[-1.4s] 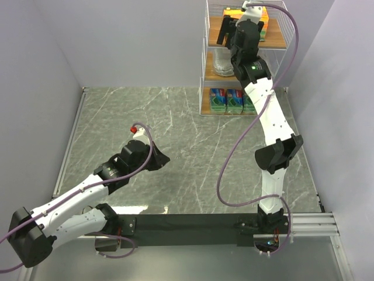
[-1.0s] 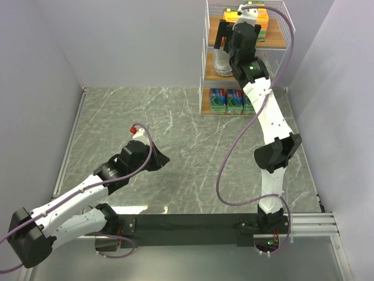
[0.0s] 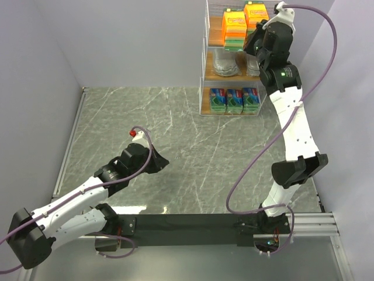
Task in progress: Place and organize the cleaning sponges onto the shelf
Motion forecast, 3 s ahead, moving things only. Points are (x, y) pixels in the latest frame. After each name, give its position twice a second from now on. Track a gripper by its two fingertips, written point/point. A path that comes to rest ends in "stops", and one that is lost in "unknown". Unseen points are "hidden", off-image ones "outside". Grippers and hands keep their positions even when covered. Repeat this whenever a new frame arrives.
orange multicolor sponge pack: (234, 30) (235, 29) (235, 24) stops
robot's left gripper: (168, 161)/(168, 161) (168, 161)/(168, 161) (167, 161)/(167, 161) (167, 161)/(167, 161) (164, 153)/(170, 153) (161, 149)/(176, 148) (158, 139)/(173, 140)
robot's right gripper: (248, 36)/(248, 36) (233, 43)/(233, 43) (236, 38)/(236, 38) (234, 36)/(234, 36) (240, 76)/(254, 79) (236, 142)/(250, 142) (239, 157)/(252, 161)

